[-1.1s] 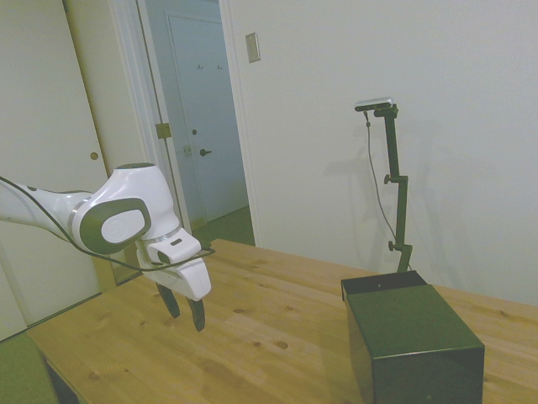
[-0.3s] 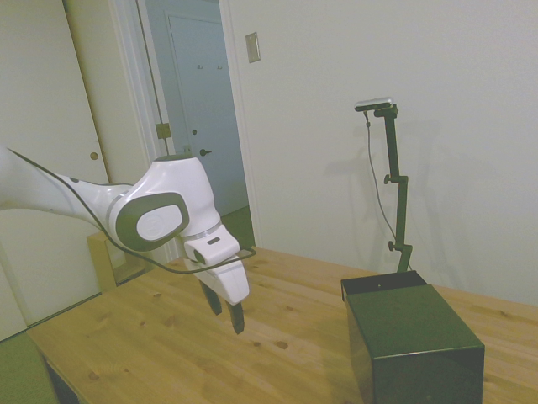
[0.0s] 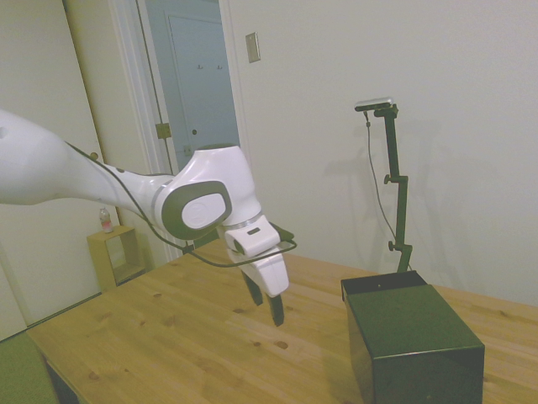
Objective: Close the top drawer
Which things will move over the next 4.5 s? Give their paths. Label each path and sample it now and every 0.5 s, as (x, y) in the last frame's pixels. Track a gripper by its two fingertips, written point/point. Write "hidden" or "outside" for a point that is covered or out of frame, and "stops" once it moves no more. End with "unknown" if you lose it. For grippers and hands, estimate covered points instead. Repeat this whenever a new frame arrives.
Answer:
gripper: (276, 321)/(258, 302) (325, 288)/(305, 274) (354, 265)/(334, 255) (361, 272)/(342, 260) (358, 271)/(344, 261) (349, 272)/(343, 268) (347, 279)/(346, 278) (368, 287)/(368, 287) (370, 290)/(370, 290) (370, 286)/(370, 286)

